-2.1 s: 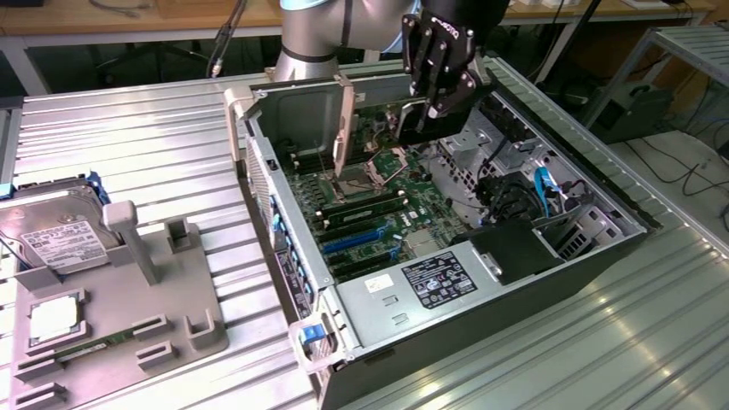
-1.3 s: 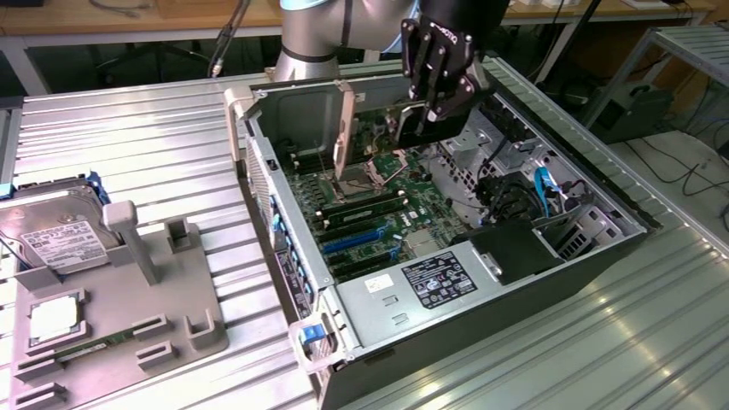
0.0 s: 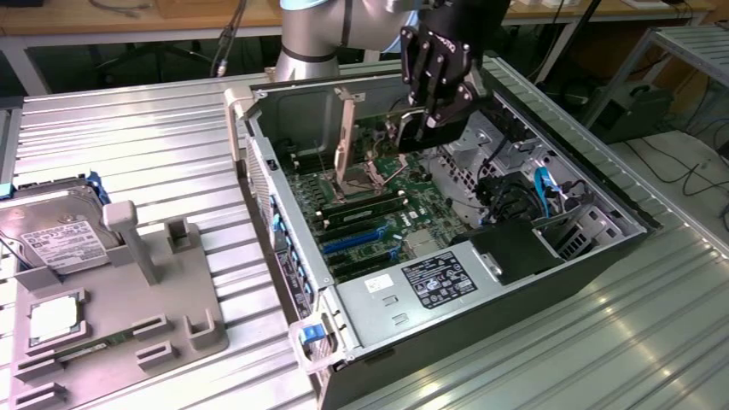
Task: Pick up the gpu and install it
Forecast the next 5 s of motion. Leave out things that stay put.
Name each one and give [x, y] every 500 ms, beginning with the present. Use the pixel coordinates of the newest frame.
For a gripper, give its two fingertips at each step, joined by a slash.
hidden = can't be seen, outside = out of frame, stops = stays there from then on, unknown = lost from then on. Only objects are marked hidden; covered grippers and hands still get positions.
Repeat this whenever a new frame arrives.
graphics card: [402, 134] [402, 138] [401, 141] [400, 145] [399, 148] [398, 152] [397, 155] [396, 159] [395, 162] [393, 166] [391, 170]
gripper: [416, 127]/[423, 137] [415, 130]/[423, 141] [415, 134]/[422, 144] [414, 137]/[422, 147] [413, 140]/[421, 150] [412, 142]/[420, 153] [411, 145]/[419, 155] [410, 148]/[418, 158] [409, 152]/[416, 162] [408, 155]/[415, 165] [407, 158]/[414, 168]

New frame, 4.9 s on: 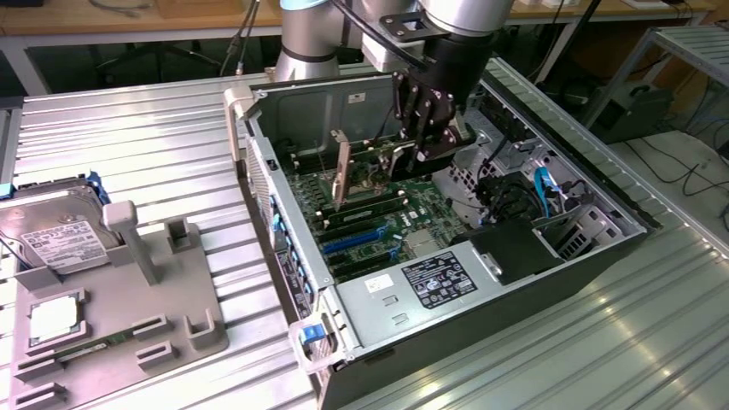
graphics card: [392, 170] [390, 173] [388, 177] [386, 181] [382, 187] [377, 195] [369, 205] [356, 223] [351, 229] stops
gripper: [407, 157]/[414, 167] [406, 161]/[413, 171] [404, 163]/[411, 173] [401, 167]/[408, 177] [398, 171]/[405, 182] [396, 175]/[403, 186] [379, 194]/[384, 204] [368, 212]/[373, 222] [360, 220]/[365, 230] stops

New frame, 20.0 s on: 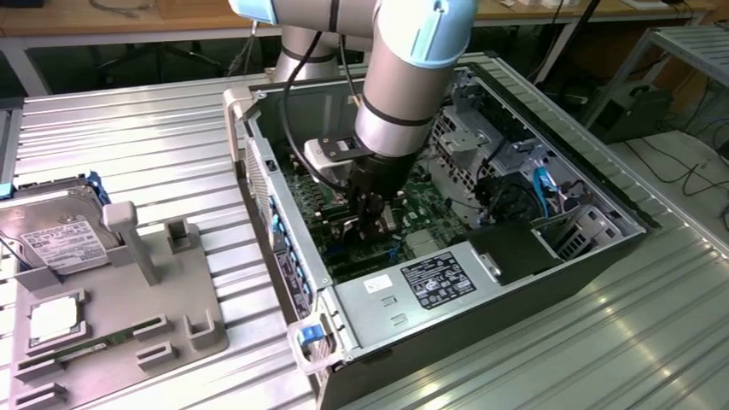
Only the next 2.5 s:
gripper: [355, 229]/[360, 239] [356, 220]/[363, 234] [358, 210]/[365, 224] [359, 204]/[367, 218] [362, 210]/[364, 212] [363, 211]/[363, 211]

